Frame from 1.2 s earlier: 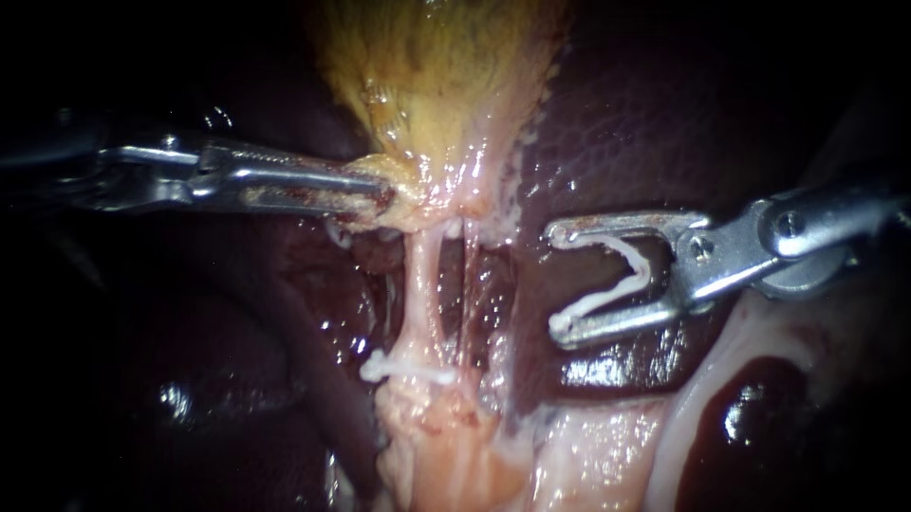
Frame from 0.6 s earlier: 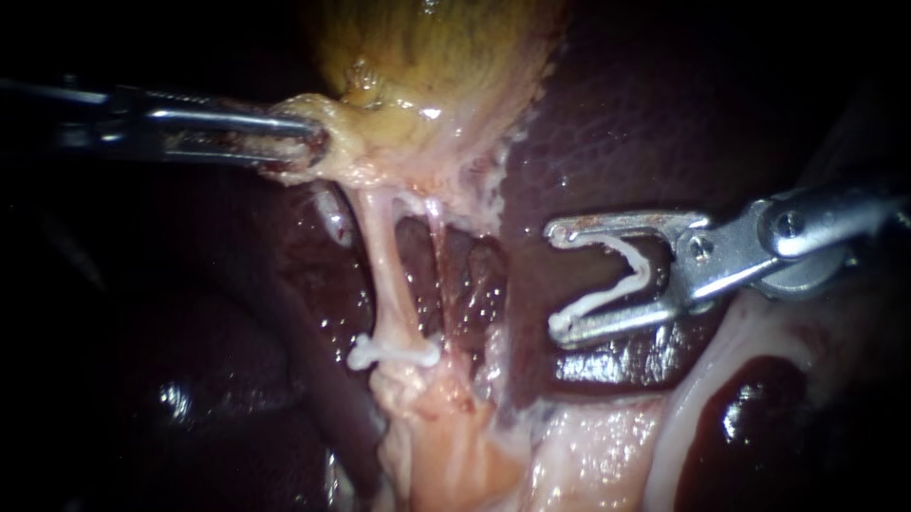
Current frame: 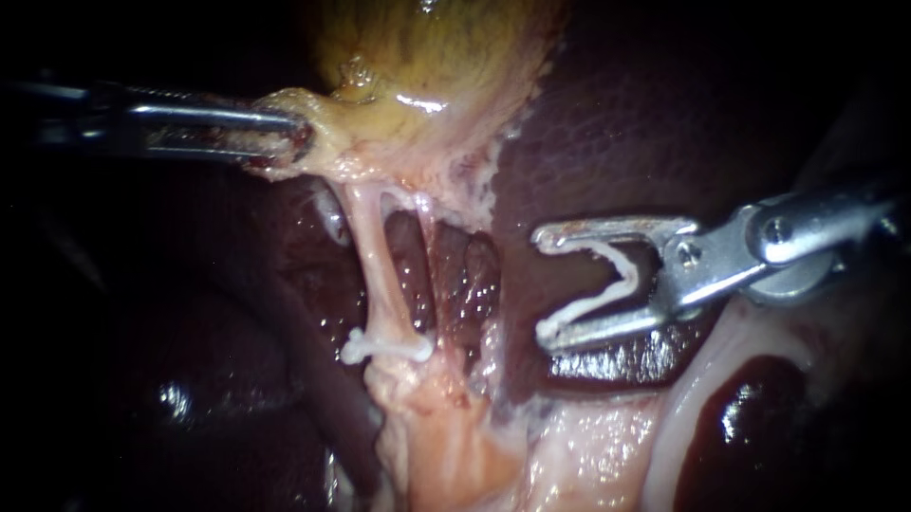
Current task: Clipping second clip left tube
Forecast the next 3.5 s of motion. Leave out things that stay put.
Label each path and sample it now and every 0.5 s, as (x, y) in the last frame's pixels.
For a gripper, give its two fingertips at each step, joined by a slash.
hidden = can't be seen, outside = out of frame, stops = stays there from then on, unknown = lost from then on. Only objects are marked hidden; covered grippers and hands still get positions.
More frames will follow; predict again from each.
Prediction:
white surgical clip: (595, 286) (519, 331) (466, 344) (439, 340) (406, 360) (372, 380) (363, 387) (359, 383)
thick pale pink duct: (380, 272) (380, 272) (380, 272) (379, 273) (372, 282) (366, 290) stops
white surgical clip: (387, 347) (387, 347) (387, 347) (385, 350) (377, 366) (368, 382) (363, 389) (362, 389)
right gripper: (535, 238)/(541, 343) (467, 290)/(460, 388) (422, 306)/(409, 396) (401, 302)/(383, 387) (365, 324)/(350, 409) (329, 345)/(317, 431) (315, 356)/(304, 438) (306, 364)/(301, 409)

